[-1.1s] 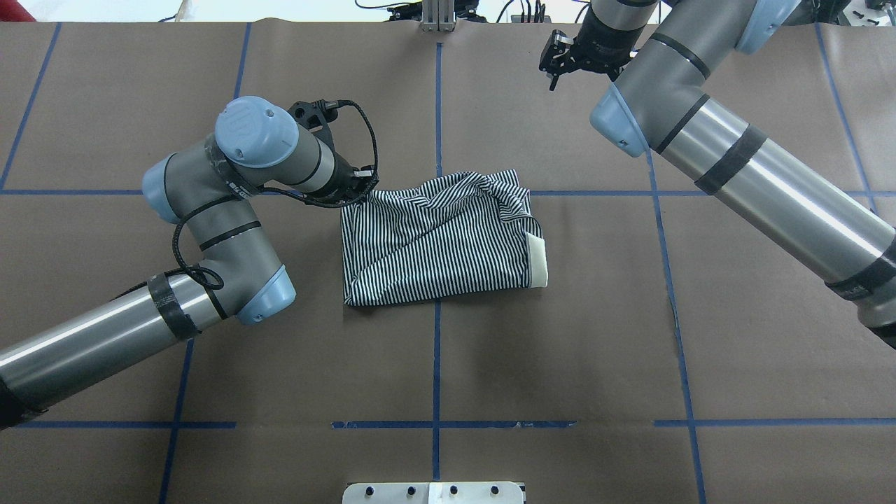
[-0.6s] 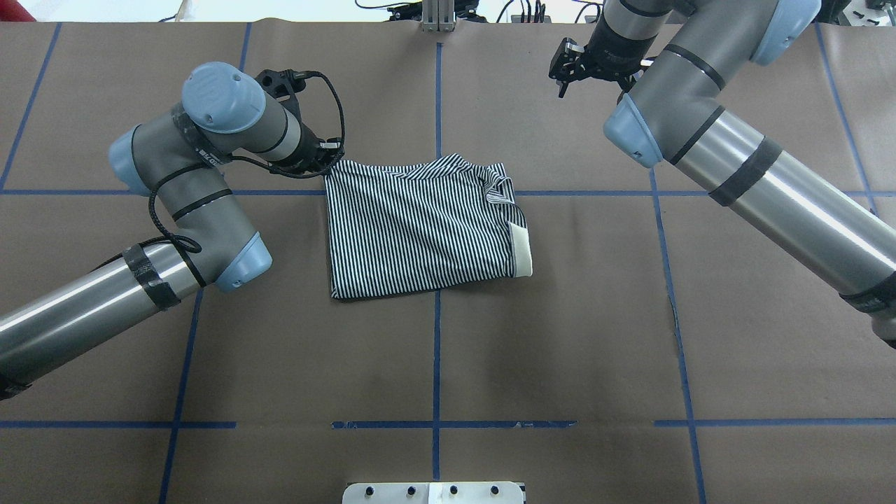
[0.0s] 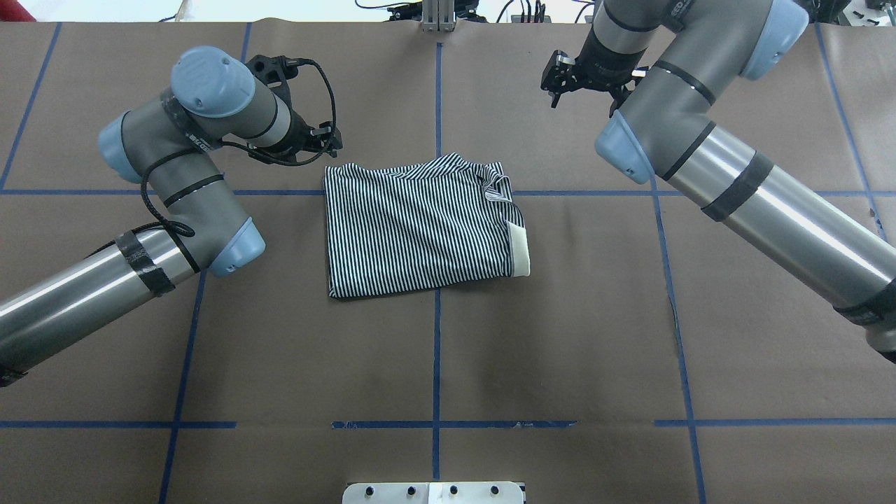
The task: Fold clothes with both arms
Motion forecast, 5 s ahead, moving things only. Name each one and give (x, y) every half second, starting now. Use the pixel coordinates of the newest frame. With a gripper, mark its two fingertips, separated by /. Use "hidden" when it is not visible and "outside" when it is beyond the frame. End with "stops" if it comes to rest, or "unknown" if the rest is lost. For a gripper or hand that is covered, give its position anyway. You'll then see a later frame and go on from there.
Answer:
robot's left gripper: (297, 159)/(331, 152) (242, 122)/(289, 116) (210, 105)/(259, 101) (209, 106)/(258, 101) (209, 105)/(257, 100) (124, 84)/(174, 88) outside outside outside outside outside
robot's right gripper: (551, 108)/(604, 116) (494, 162)/(545, 160) (470, 181)/(517, 170) (496, 173)/(541, 156) (552, 122)/(597, 100) (656, 65)/(706, 48) (865, 52)/outside outside outside outside outside

